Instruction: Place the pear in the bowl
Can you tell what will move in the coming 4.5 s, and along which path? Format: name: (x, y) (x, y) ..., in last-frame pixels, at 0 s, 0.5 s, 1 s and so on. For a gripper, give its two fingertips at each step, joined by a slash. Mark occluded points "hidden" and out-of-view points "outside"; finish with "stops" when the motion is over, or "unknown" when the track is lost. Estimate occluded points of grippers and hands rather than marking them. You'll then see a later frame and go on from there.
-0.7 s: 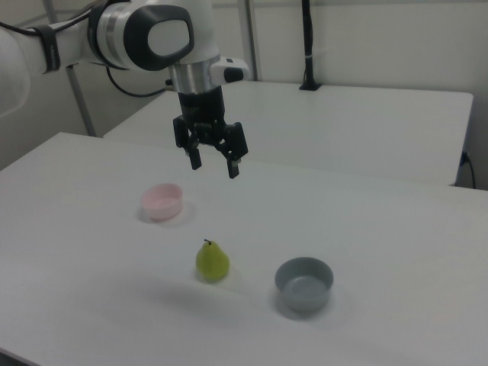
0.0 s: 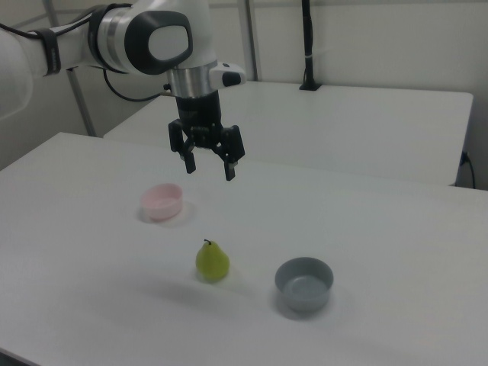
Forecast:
green pear: (213, 262) (213, 262) (213, 262) (213, 262) (209, 254) (191, 218) (172, 182) (162, 166) (162, 179) (162, 192)
gripper: (230, 179)/(194, 173) (214, 210)/(178, 204) (220, 234)/(185, 230) (228, 267)/(194, 265) (228, 266)/(198, 265) (219, 200)/(190, 198) (192, 174)/(167, 169) (165, 175)/(143, 170) (168, 199)/(147, 194) (170, 202)/(147, 196)

